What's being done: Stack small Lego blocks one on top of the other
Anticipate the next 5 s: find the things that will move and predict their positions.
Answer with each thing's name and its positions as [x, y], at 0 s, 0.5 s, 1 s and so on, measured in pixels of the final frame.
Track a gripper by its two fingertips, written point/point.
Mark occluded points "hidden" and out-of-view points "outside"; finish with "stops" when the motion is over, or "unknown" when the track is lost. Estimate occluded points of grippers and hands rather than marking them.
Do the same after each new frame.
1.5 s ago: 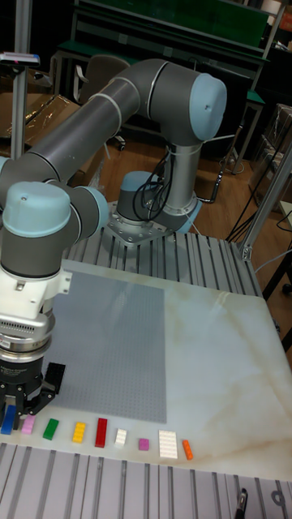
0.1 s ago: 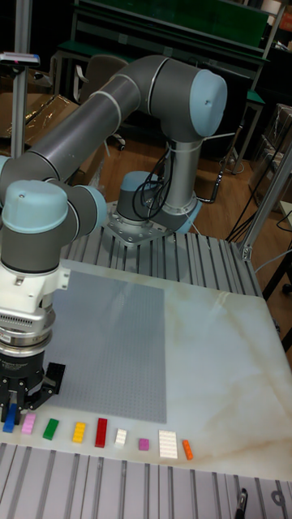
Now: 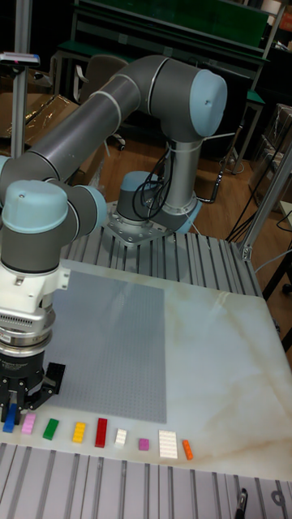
blue Lego brick: [10, 418] [22, 406] [34, 394] [39, 389] [46, 382] [53, 376] [53, 376] [53, 377] stops
black two-finger gripper: [3, 421]/[17, 424] [15, 409]/[28, 411] [27, 396]/[40, 399] [33, 392]/[45, 394] [39, 386]/[51, 389] [46, 380]/[58, 383] [46, 381]/[58, 383] stops

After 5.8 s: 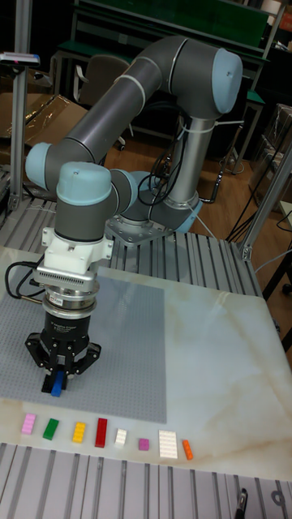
blue Lego brick: [57, 384] [55, 385] [52, 386] [50, 387] [51, 380] [51, 376] [52, 376] [53, 376] [55, 374] [56, 372] [55, 371]
black two-finger gripper: [52, 387]/[64, 389] [49, 388]/[61, 390] [46, 390]/[59, 392] [44, 391]/[56, 393] [44, 385]/[56, 387] [45, 380]/[57, 383] [45, 380]/[57, 383] [46, 380]/[58, 383] [48, 379]/[60, 381] [50, 377]/[62, 379] [49, 376]/[61, 378]

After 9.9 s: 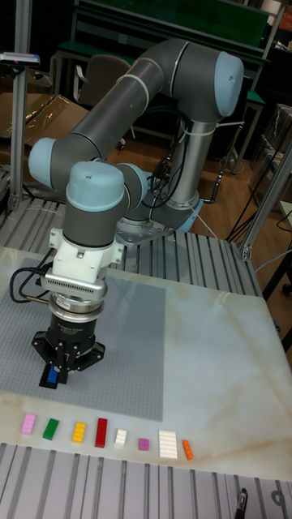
black two-finger gripper: [60, 382]/[64, 383] [60, 383]/[64, 383] [59, 383]/[63, 384] [58, 382]/[62, 383] [58, 381]/[62, 382] [56, 378]/[60, 379] [55, 374]/[59, 375] [58, 372]/[62, 373] [61, 369]/[65, 370] [60, 368]/[64, 369] [56, 369]/[60, 370]

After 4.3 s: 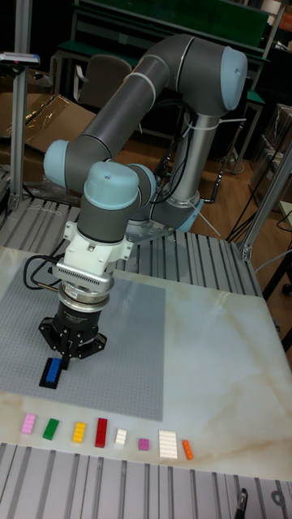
black two-finger gripper: [62, 368]/[66, 369] [58, 368]/[62, 369] [53, 369]/[57, 370] [51, 369]/[55, 370] [51, 370]/[55, 371] [50, 371]/[54, 372] [49, 373]/[53, 374] [47, 374]/[52, 375] [47, 372]/[52, 373] [49, 369]/[53, 370] [50, 365]/[54, 366]

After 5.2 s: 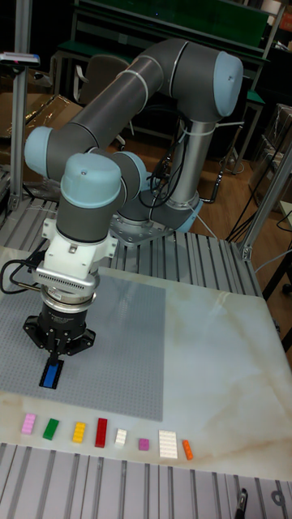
black two-finger gripper: [51, 364]/[55, 365] [51, 367]/[55, 368] [51, 371]/[55, 372] [41, 370]/[45, 371] [31, 370]/[35, 370] [20, 381]/[25, 382] [10, 395]/[15, 397] [12, 401]/[20, 403] [15, 408]/[26, 410] [18, 415]/[32, 418] [19, 418]/[35, 421]

